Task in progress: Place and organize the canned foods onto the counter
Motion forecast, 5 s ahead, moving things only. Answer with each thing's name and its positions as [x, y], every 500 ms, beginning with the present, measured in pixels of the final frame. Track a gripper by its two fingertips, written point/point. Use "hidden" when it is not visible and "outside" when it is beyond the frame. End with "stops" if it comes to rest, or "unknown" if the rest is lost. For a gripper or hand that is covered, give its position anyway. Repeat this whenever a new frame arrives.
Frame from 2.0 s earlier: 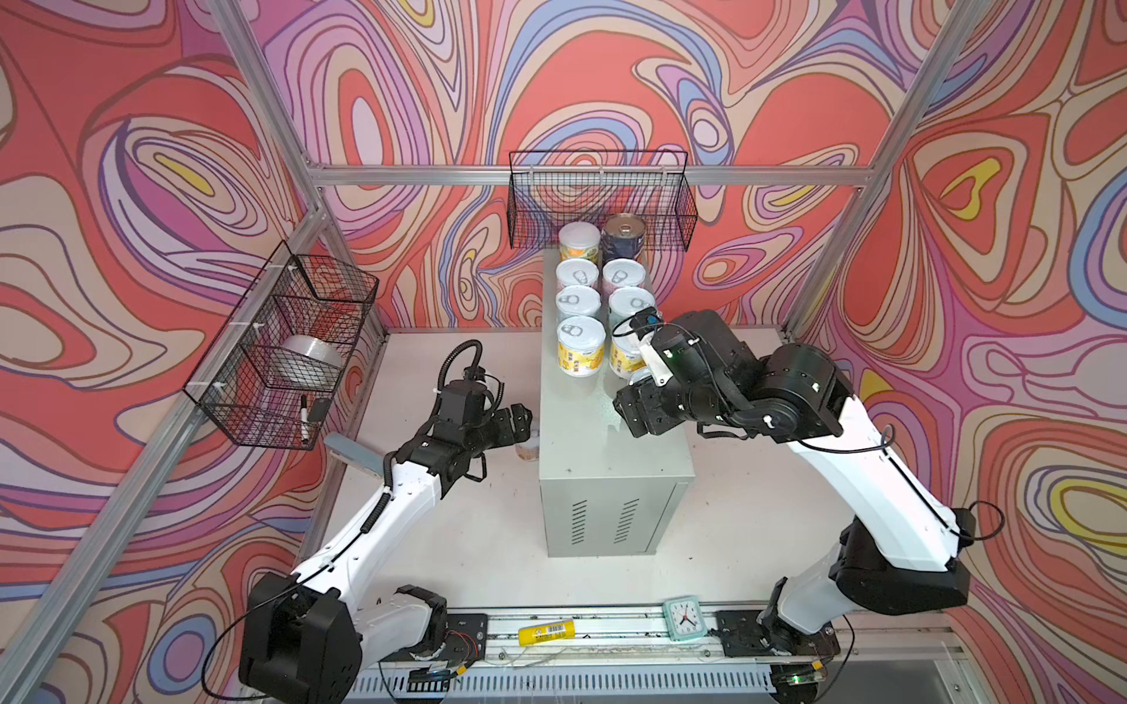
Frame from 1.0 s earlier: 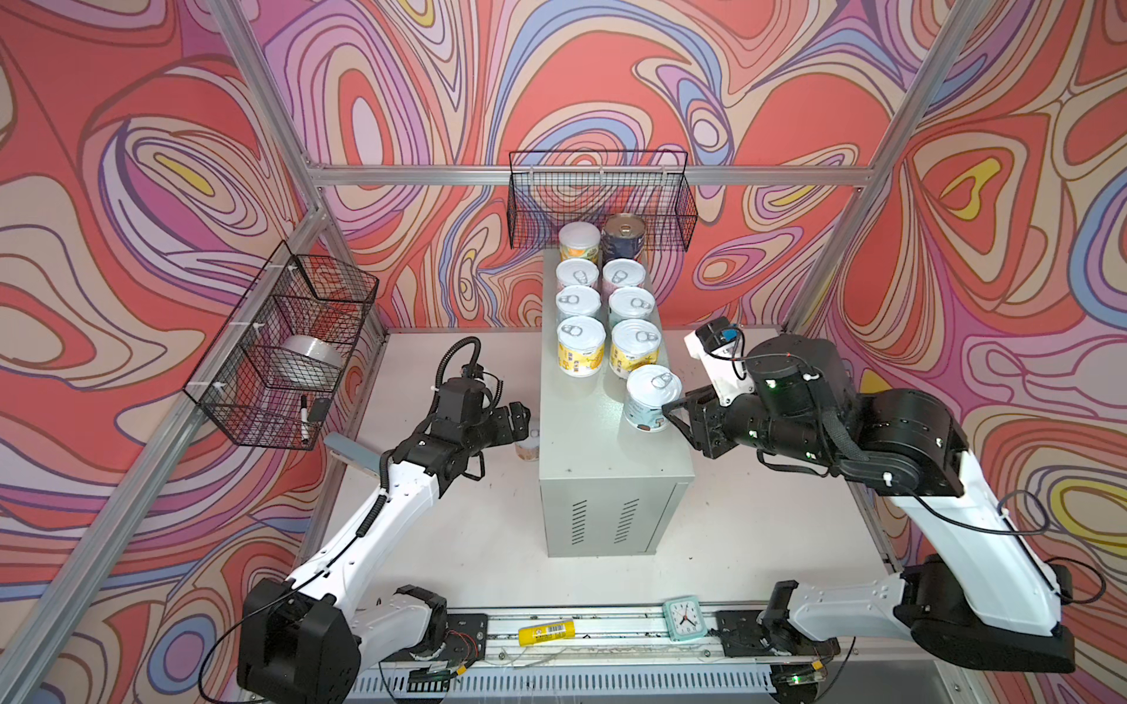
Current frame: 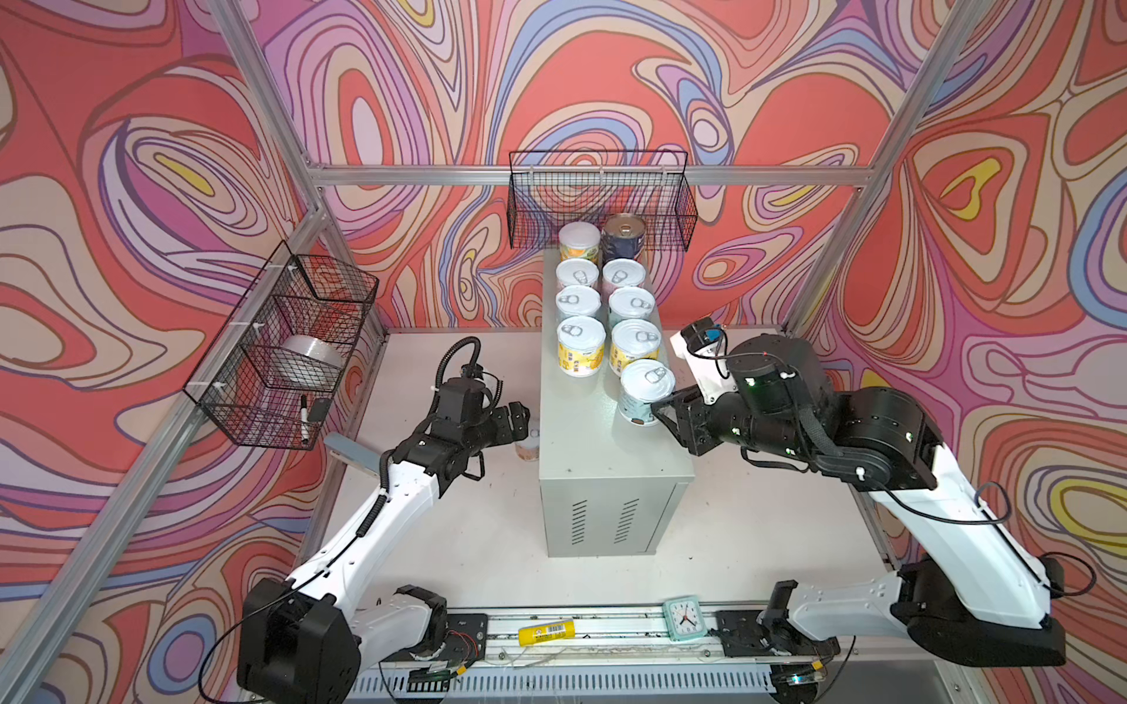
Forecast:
robot's left gripper: [489, 420]/[527, 413] [488, 419]/[526, 413] [490, 418]/[529, 412] [490, 419]/[530, 414] [506, 434]/[545, 431] [506, 445]/[543, 443] [506, 444]/[541, 442] [508, 437]/[541, 435] [509, 433]/[538, 431] [495, 430]/[527, 428] [470, 421]/[506, 419]
robot's right gripper: [653, 408]/[671, 400] [685, 381]/[707, 374] [773, 342]/[801, 350] [772, 363]/[799, 381] [751, 368]/[774, 386] [746, 368]/[768, 386] [744, 369]/[765, 387] [740, 373]/[761, 390] [737, 376]/[757, 394] stops

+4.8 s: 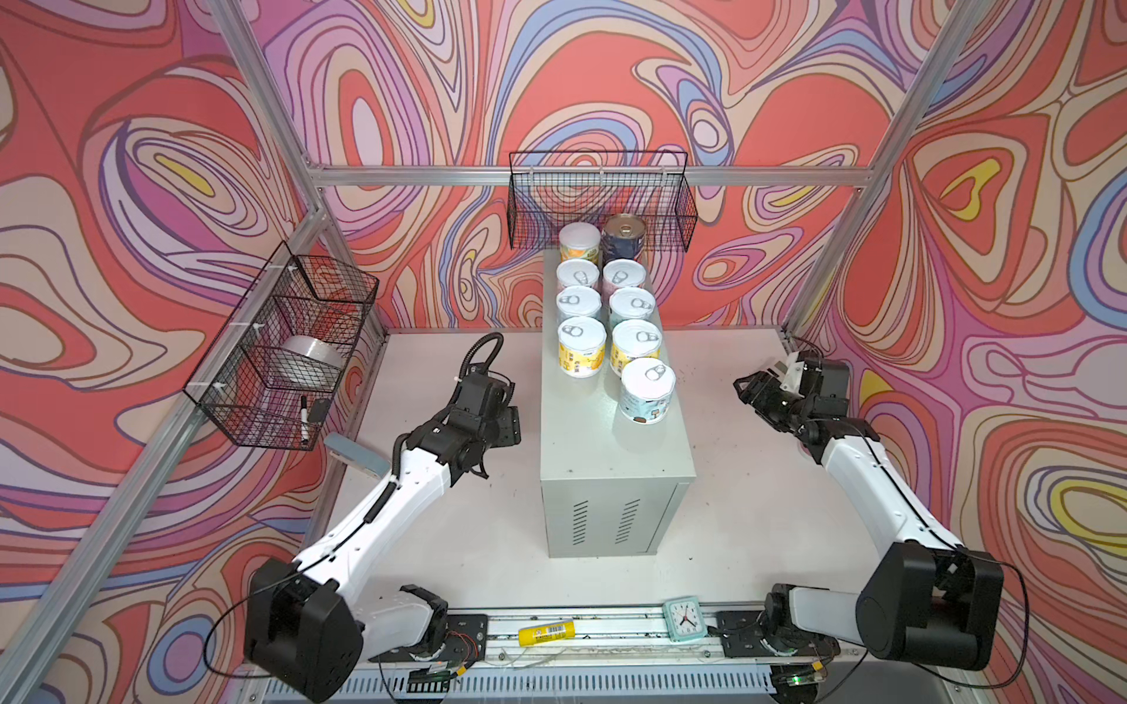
orange labeled can: hidden hidden [472, 401] hidden hidden hidden hidden hidden [585, 384] stops
robot's left gripper: [479, 422]/[513, 419] [451, 414]/[491, 415] [439, 384]/[485, 392] [512, 373]/[553, 393] [558, 371]/[596, 396] [572, 374]/[609, 398] [575, 370]/[612, 394] [571, 359]/[615, 386] [571, 346]/[616, 374] [553, 321]/[601, 346] [491, 347]/[543, 368]
robot's right gripper: [736, 382]/[755, 399] [734, 385]/[754, 401] [732, 384]/[753, 400] [734, 382]/[754, 397] [738, 376]/[758, 391] [733, 379]/[751, 393] [731, 380]/[751, 394] [728, 366]/[747, 376] [730, 355]/[741, 359] [729, 362]/[732, 361] [680, 384]/[683, 383]

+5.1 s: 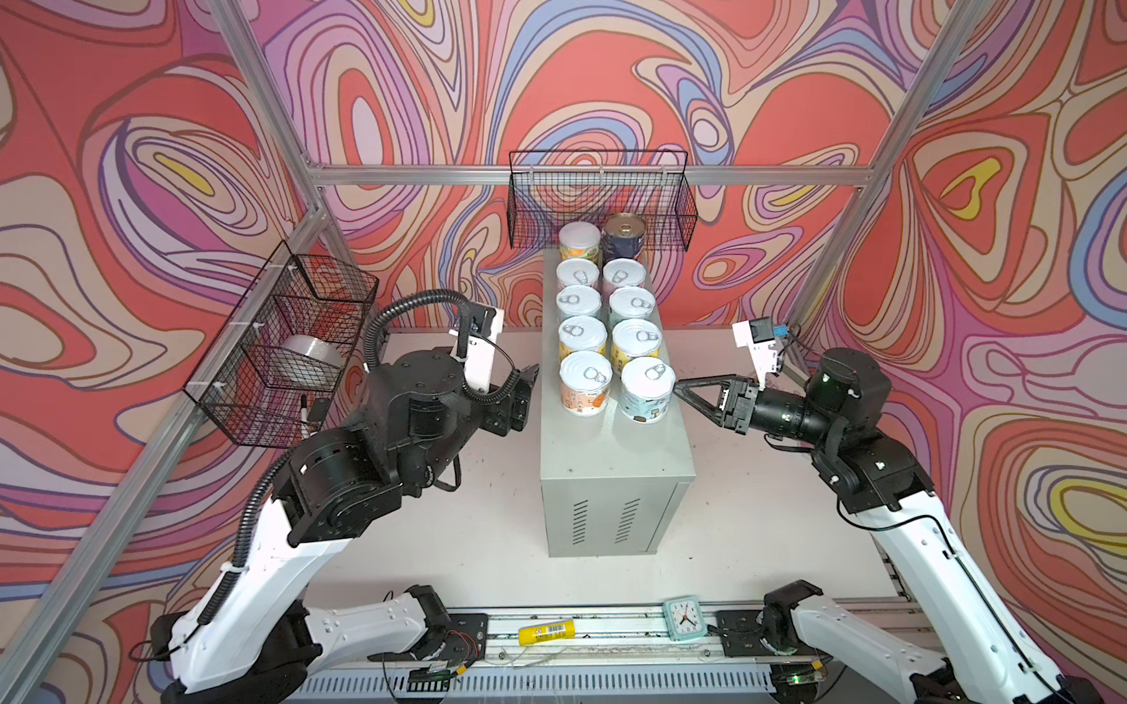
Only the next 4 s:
robot's left gripper: [484, 349]/[537, 368] [484, 353]/[536, 371] [444, 369]/[499, 373] [430, 424]/[479, 422] [409, 450]/[453, 441] [423, 432]/[466, 427] stops
robot's right gripper: [674, 387]/[677, 385] [667, 386]/[672, 384] [675, 355]/[702, 358] [684, 365]/[727, 374] [679, 373]/[721, 376] [713, 412]/[752, 417] stops

